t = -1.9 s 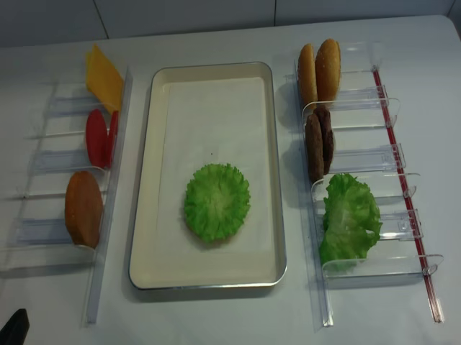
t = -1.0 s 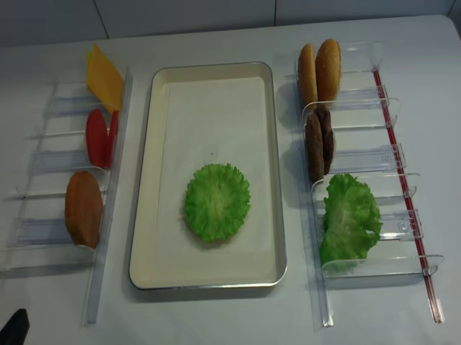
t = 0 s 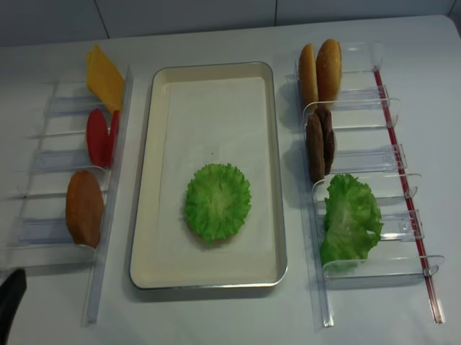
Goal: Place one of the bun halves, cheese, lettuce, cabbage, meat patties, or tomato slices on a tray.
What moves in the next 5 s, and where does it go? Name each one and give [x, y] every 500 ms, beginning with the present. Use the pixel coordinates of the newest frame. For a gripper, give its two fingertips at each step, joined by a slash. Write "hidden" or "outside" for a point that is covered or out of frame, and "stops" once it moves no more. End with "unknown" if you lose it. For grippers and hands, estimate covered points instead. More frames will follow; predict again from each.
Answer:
red tomato slice: [112, 139] [112, 139] [112, 139] [112, 139] [112, 139] [112, 139] [112, 139] [110, 141] [111, 135] [126, 132] [172, 178]
black robot gripper: [21, 271]/[0, 265] [58, 177]/[13, 160] [105, 133]/[70, 121] [120, 126]/[97, 129] [123, 130]/[104, 127] [126, 132]/[106, 129] [122, 130]/[107, 129] [115, 130]/[107, 129] [114, 120]/[108, 120] [128, 116]/[121, 116] [170, 162]/[164, 165]

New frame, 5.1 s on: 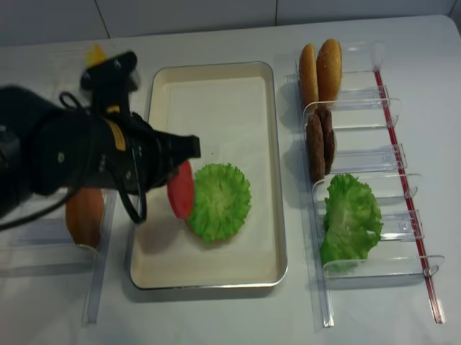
red tomato slice: [181, 187] [198, 174] [210, 170] [213, 179] [214, 187] [218, 194] [218, 194] [216, 196] stops
black robot gripper: [178, 171]/[171, 175] [190, 158]/[184, 164] [198, 153]/[194, 160] [201, 162]/[197, 170] [203, 169]/[199, 177] [206, 176]/[202, 184] [207, 175]/[200, 185] [210, 174]/[197, 189] [210, 172]/[193, 190] [209, 172]/[191, 186] [172, 146]/[152, 150]

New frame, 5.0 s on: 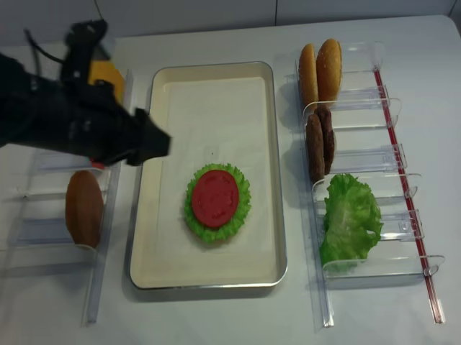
black robot gripper: [169, 144]/[149, 147] [70, 165]/[61, 142] [23, 199]/[8, 190] [30, 284]/[0, 270] [46, 328]/[2, 310] [51, 329]/[4, 309] [50, 325]/[5, 306] [46, 320]/[3, 304] [42, 316]/[1, 303] [40, 313]/[0, 302] [40, 313]/[0, 302]

